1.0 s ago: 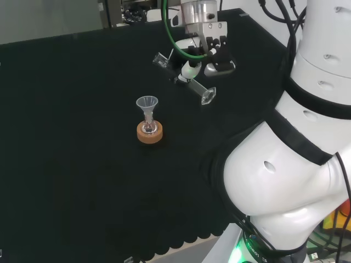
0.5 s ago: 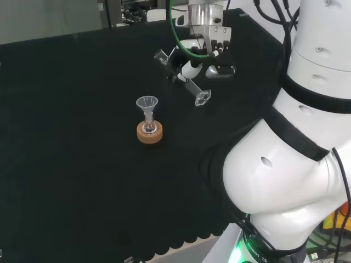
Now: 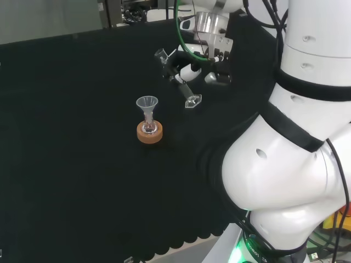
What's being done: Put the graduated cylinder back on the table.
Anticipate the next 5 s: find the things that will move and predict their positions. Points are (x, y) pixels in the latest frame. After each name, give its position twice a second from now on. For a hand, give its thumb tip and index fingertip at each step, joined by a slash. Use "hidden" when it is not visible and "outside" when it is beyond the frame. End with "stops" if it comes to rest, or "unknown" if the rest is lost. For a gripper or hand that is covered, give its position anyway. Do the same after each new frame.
robot hand: (172, 80)/(165, 68) (171, 81)/(164, 67) (170, 80)/(164, 67) (168, 80)/(162, 67) (167, 81)/(162, 68) (167, 82)/(162, 69) (167, 83)/(162, 71) (166, 84)/(162, 71) (166, 83)/(161, 67) (166, 81)/(162, 59) (169, 73)/(170, 45)

